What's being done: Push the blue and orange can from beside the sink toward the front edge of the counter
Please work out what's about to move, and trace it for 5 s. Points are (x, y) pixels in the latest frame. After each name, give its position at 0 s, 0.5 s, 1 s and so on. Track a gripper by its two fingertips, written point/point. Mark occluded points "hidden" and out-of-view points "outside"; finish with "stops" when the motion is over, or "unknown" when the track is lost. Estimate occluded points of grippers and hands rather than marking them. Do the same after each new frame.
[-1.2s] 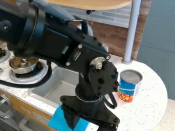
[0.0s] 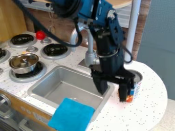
blue and orange can: (130, 86) (130, 86) (130, 86) (130, 86) (130, 86) (130, 86) (130, 86) (130, 86) (130, 86) (128, 87) (124, 92)
black robot gripper: (103, 94)/(122, 101) (111, 82)/(131, 88) (120, 70)/(139, 75) (123, 64)/(141, 69) (122, 62)/(140, 67) (124, 65)/(141, 70) (125, 65)/(141, 69) (126, 66)/(142, 70) (125, 68)/(142, 73) (123, 72)/(140, 76) (119, 79)/(136, 84)

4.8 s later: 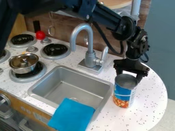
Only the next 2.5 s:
blue and orange can: (125, 91) (122, 95) (117, 102) (119, 108) (122, 111) (124, 112)
black robot gripper: (120, 78)/(137, 83) (116, 82)/(134, 87) (112, 87)/(131, 93) (117, 91)/(135, 97) (130, 87)/(149, 93) (137, 85)/(156, 90)

